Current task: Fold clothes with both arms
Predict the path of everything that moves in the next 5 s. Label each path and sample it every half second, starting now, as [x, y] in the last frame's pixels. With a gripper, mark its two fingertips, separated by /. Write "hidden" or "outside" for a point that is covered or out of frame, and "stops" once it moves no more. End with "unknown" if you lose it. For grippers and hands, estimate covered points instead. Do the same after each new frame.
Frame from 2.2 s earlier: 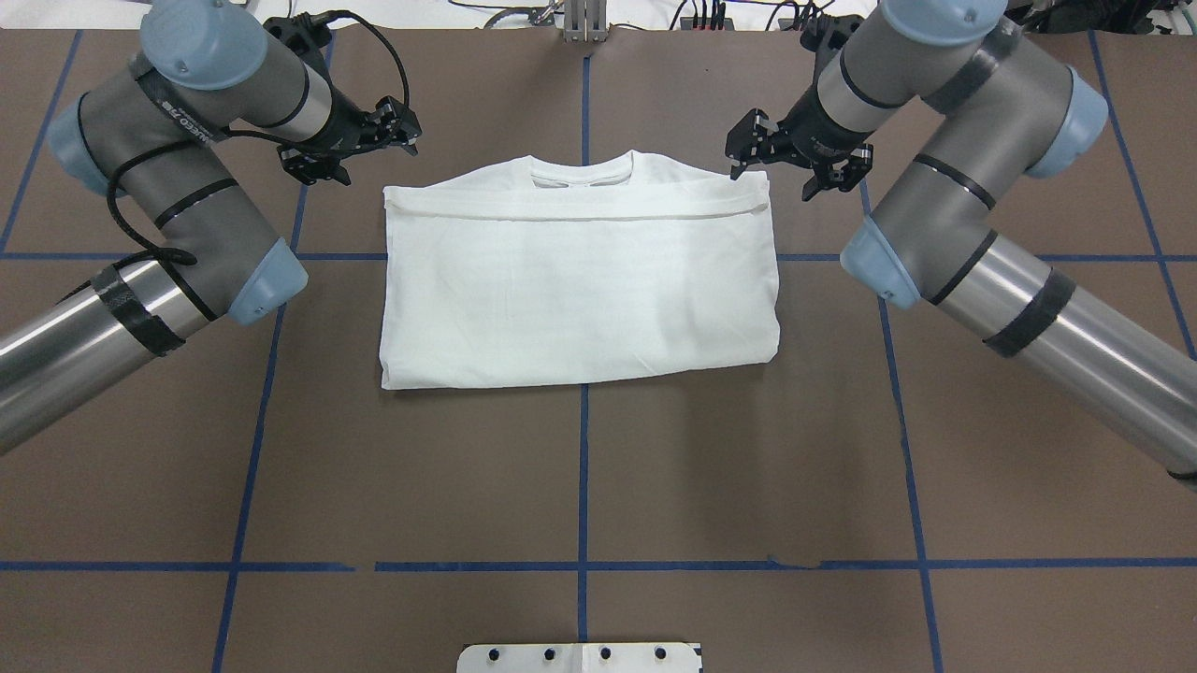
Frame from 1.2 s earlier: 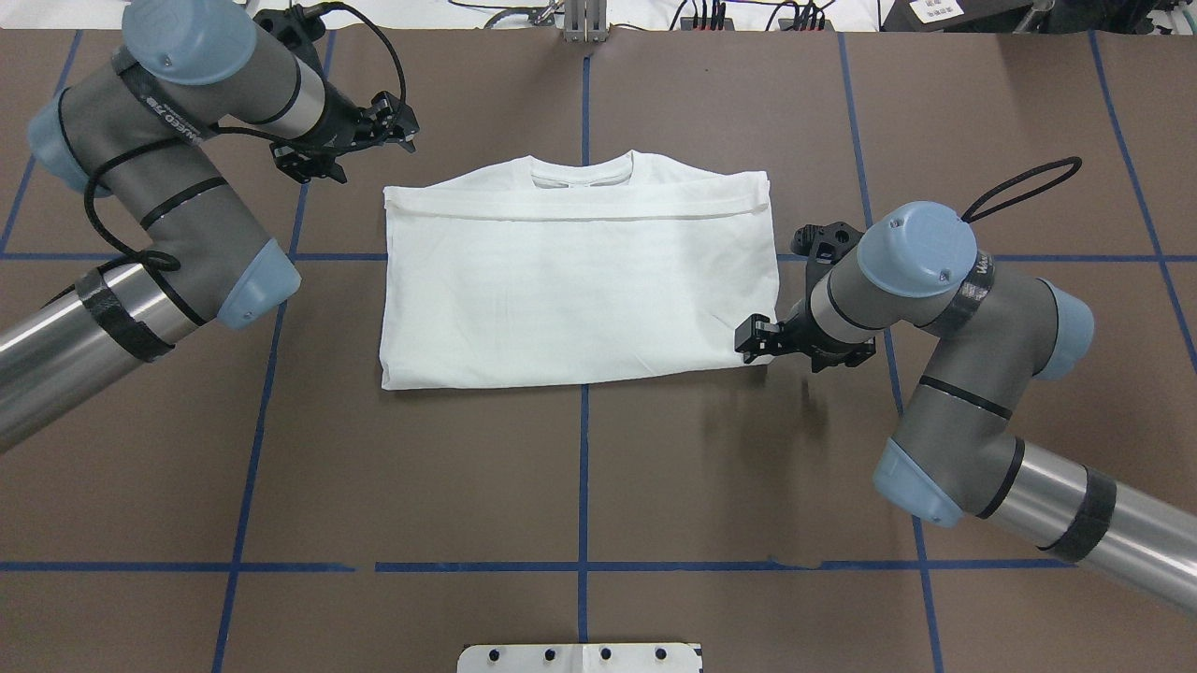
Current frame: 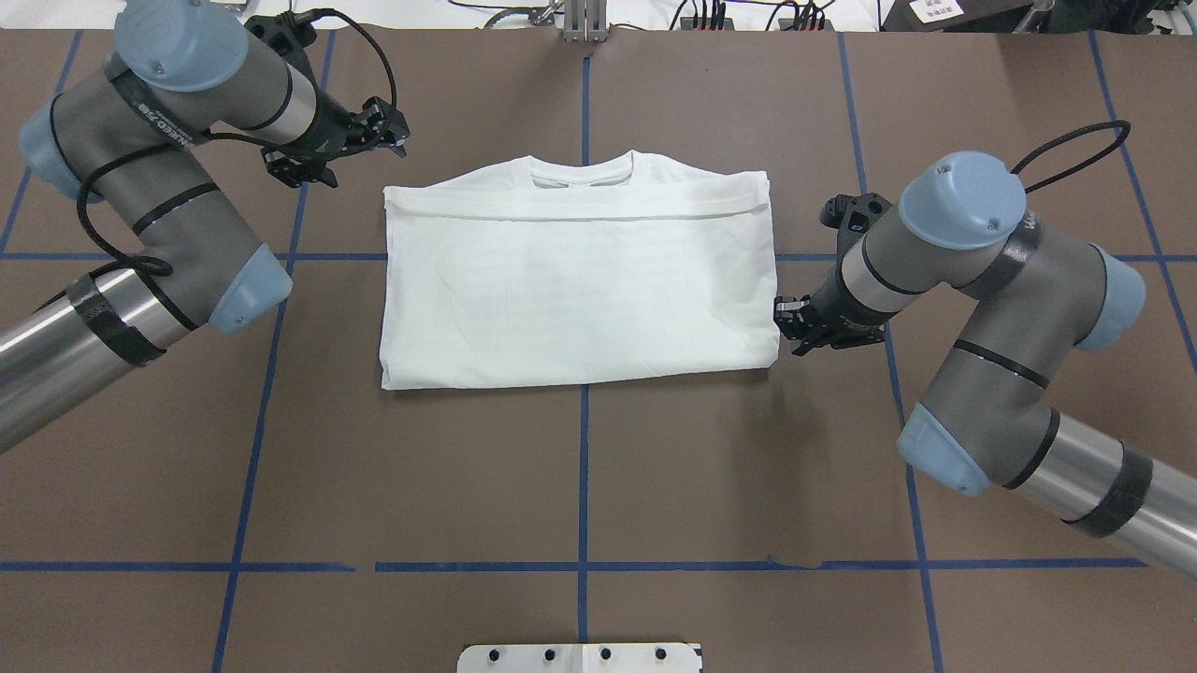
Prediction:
white T-shirt: [580, 275] [580, 275] [580, 275] [580, 275] [580, 275] [629, 297] [714, 371] [772, 452] [792, 506] [800, 529] [800, 529]
robot's left gripper: [336, 180]/[399, 153] [333, 182]/[396, 155] [334, 181]/[397, 154] [331, 182]/[394, 155] [330, 182]/[393, 155] [332, 178]/[395, 151] [335, 175]/[399, 148] [342, 182]/[406, 155] [348, 189]/[412, 162] [422, 273]/[488, 246] [527, 491]/[593, 455]
robot's right gripper: [794, 348]/[795, 348] [757, 349]/[801, 356] [737, 336]/[802, 346] [744, 343]/[781, 349] [762, 348]/[763, 348] [832, 370]/[834, 370] [918, 490]/[919, 490] outside outside outside [818, 500]/[898, 525]

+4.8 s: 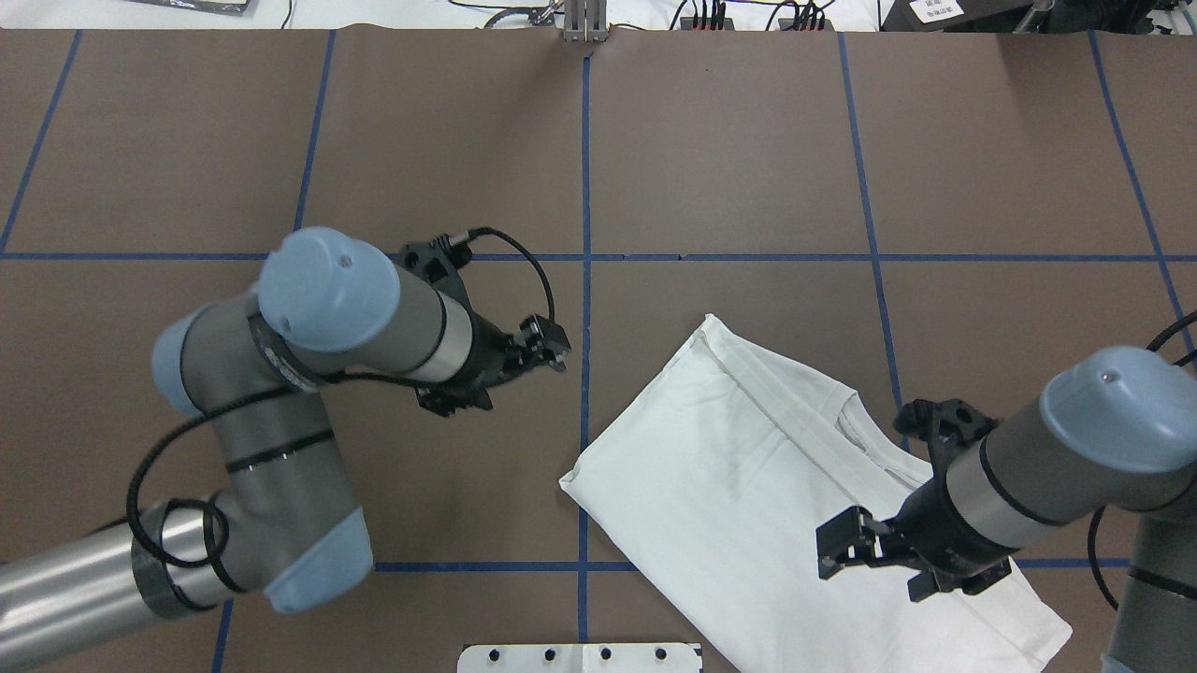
white T-shirt: [800, 529] [800, 529] [800, 529] [800, 529] [794, 518] [749, 478] [676, 409] [633, 352] [619, 315] stops
robot's left gripper: [487, 391]/[554, 358] [548, 529]/[613, 493] [569, 525]/[627, 492] [572, 496]/[611, 473] [589, 470]/[592, 469] [549, 377]/[551, 375] [498, 266]/[500, 265] [504, 193]/[506, 192] [515, 152]/[517, 151] [525, 139]/[528, 138] [503, 121]/[534, 110]
robot's right gripper: [824, 579]/[907, 599] [822, 461]/[900, 490] [825, 449]/[902, 478] [825, 448]/[903, 478] [826, 447]/[904, 477] [826, 431]/[902, 462] [810, 413]/[885, 444] [805, 406]/[880, 437] [803, 402]/[878, 432] [796, 396]/[871, 426] [789, 380]/[863, 403]

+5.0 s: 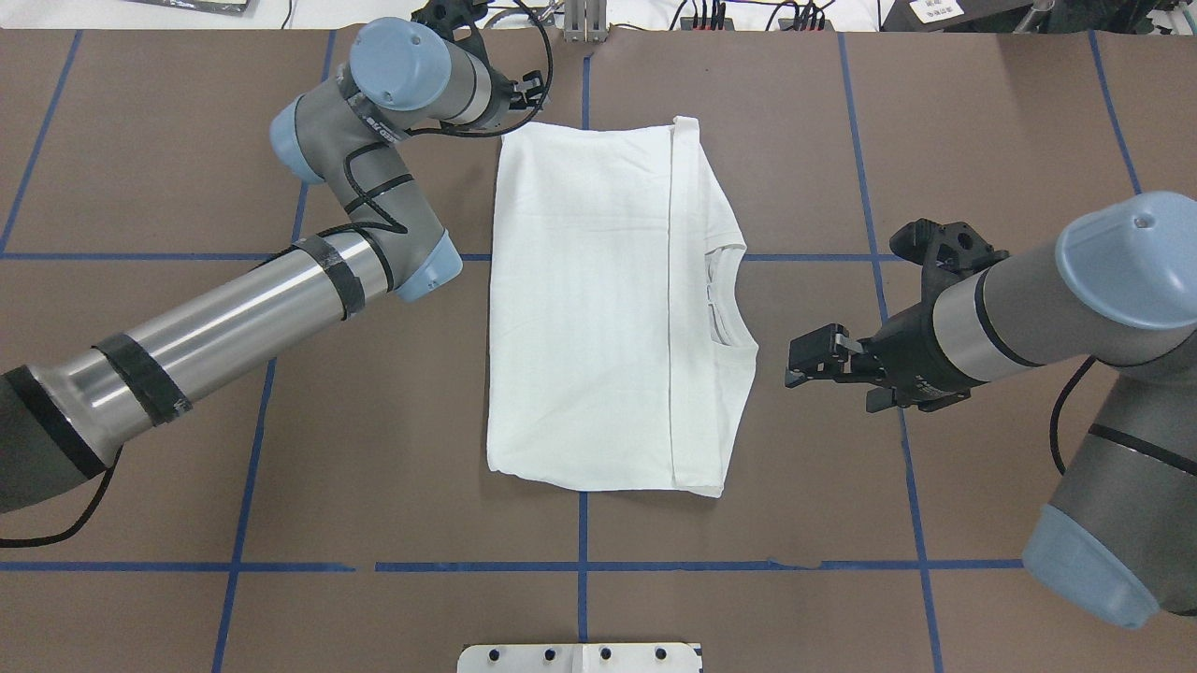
robot's left gripper: [498, 121]/[534, 109] [422, 158]/[483, 140] [392, 200]/[459, 182] [399, 218]/[467, 200] [403, 225]/[471, 207] [408, 233]/[476, 216] [416, 240]/[483, 222] [425, 247]/[493, 229] stops
robot's right gripper: [789, 380]/[863, 402] [746, 383]/[825, 393] [670, 408]/[748, 407] [658, 436]/[732, 426] [662, 458]/[733, 443] [671, 470]/[741, 452] [685, 470]/[754, 450] [721, 455]/[789, 432] [764, 455]/[834, 432] [739, 414]/[811, 392] [687, 350]/[755, 327]

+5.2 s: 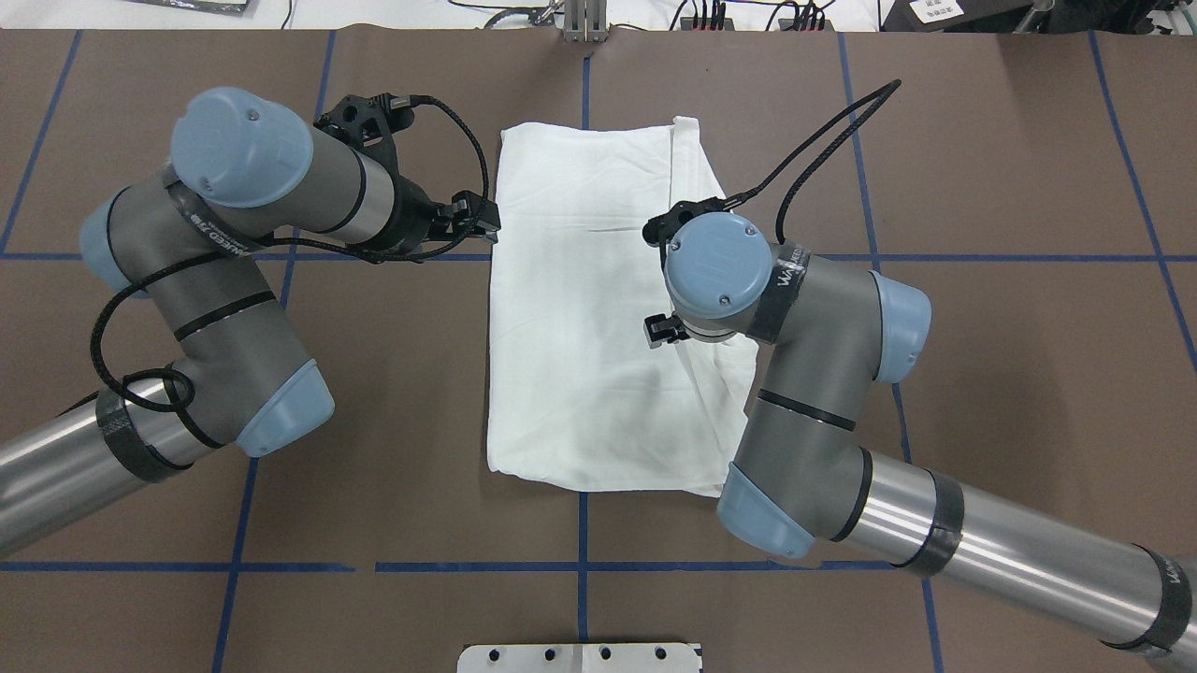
robot's left gripper: [424, 253]/[492, 236] [423, 253]/[491, 236] [425, 253]/[492, 236] [426, 253]/[494, 236] [428, 252]/[495, 235] [430, 251]/[498, 233] [448, 330]/[517, 305] [482, 452]/[550, 425] [479, 471]/[541, 444] [485, 473]/[536, 448] [497, 469]/[527, 453]
robot's right gripper: [677, 336]/[744, 313] [665, 328]/[728, 306] [685, 337]/[747, 314] [699, 333]/[762, 311] [736, 328]/[799, 306] [767, 319]/[832, 295] [752, 325]/[821, 306] [747, 340]/[821, 329] stops

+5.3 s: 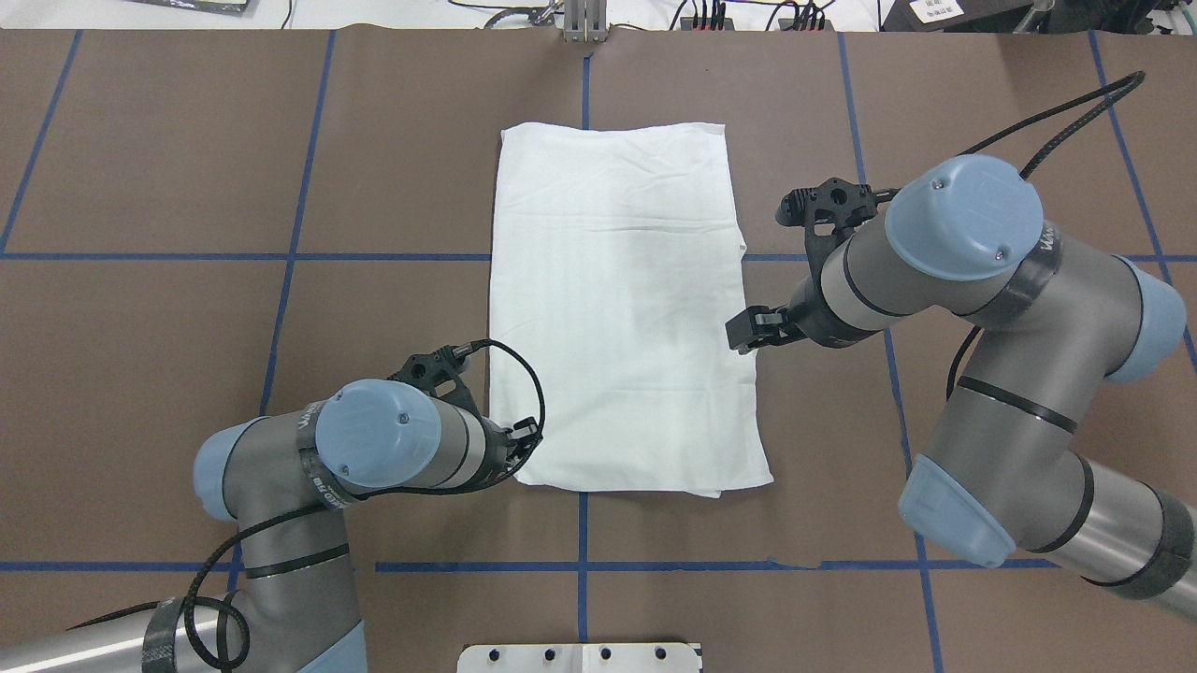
robot's right gripper: [742, 346]/[816, 338] [714, 368]/[789, 375] [689, 410]/[759, 443] [687, 434]/[749, 477] [695, 451]/[757, 493] [693, 464]/[755, 506] [695, 466]/[756, 508] [687, 466]/[748, 506] [688, 466]/[745, 503] [698, 472]/[732, 495] [702, 476]/[722, 489]

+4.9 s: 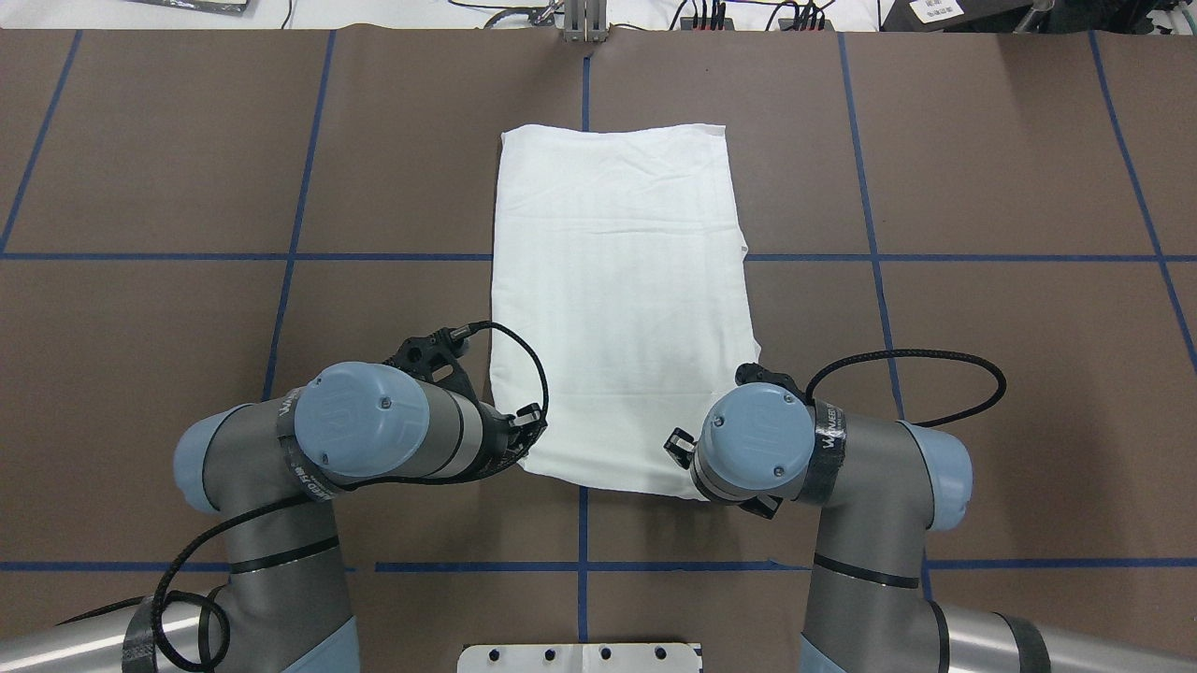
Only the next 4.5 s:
white T-shirt: [623, 310] [625, 312] [610, 344] [595, 379] [590, 379] [584, 378] [578, 344] [574, 332] [572, 327] [569, 323]
robot's left gripper: [518, 450]/[522, 448] [518, 450]/[522, 448] [521, 459]/[525, 456] [516, 527]/[521, 524] [492, 580]/[497, 577] [475, 506]/[480, 503] [445, 361]/[450, 358] [461, 280]/[465, 277] [466, 245]/[470, 243] [473, 237]/[477, 234]
robot's right gripper: [699, 474]/[727, 492] [705, 479]/[709, 481] [697, 471]/[701, 474] [686, 513]/[690, 515] [693, 557]/[697, 560] [689, 483]/[694, 485] [672, 366]/[677, 368] [654, 290]/[658, 292] [659, 280]/[663, 282] [650, 276]/[654, 278]

